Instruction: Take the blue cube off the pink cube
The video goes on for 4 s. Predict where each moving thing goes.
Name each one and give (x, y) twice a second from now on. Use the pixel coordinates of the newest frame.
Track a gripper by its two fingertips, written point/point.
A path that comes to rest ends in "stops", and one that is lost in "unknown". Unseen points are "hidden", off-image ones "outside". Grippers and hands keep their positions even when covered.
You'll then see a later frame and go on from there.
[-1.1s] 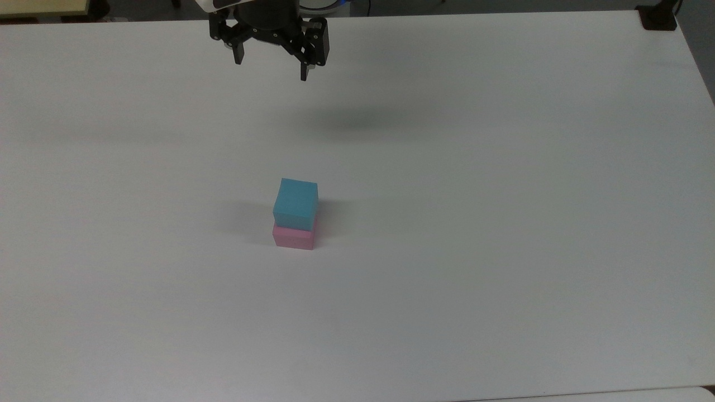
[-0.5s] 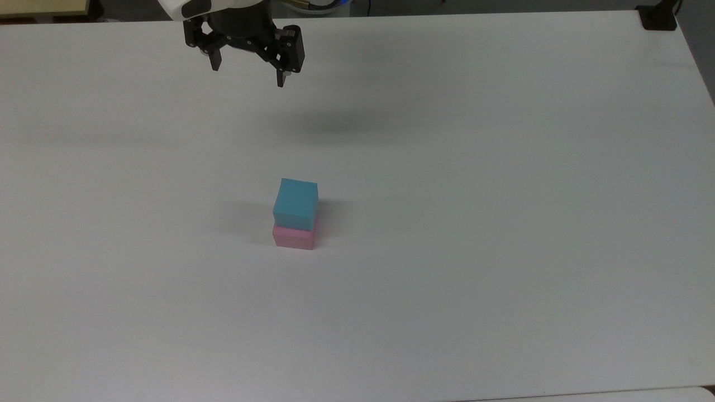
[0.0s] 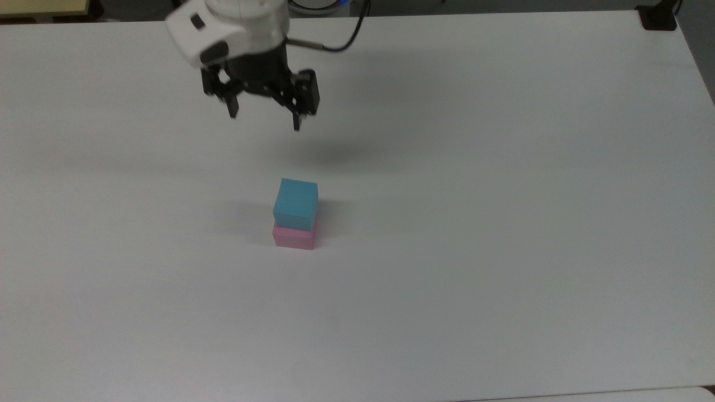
blue cube: (296, 204) (296, 204) (294, 205) (294, 205) (294, 205) (284, 206) (211, 200) (180, 221) (180, 221)
gripper: (237, 115)/(295, 126) (283, 178)/(336, 186) (275, 190)/(328, 199) (273, 190)/(327, 199) (264, 192)/(315, 203) (272, 203)/(303, 210) (200, 197)/(232, 203) (164, 215)/(204, 224) (185, 180)/(239, 191)

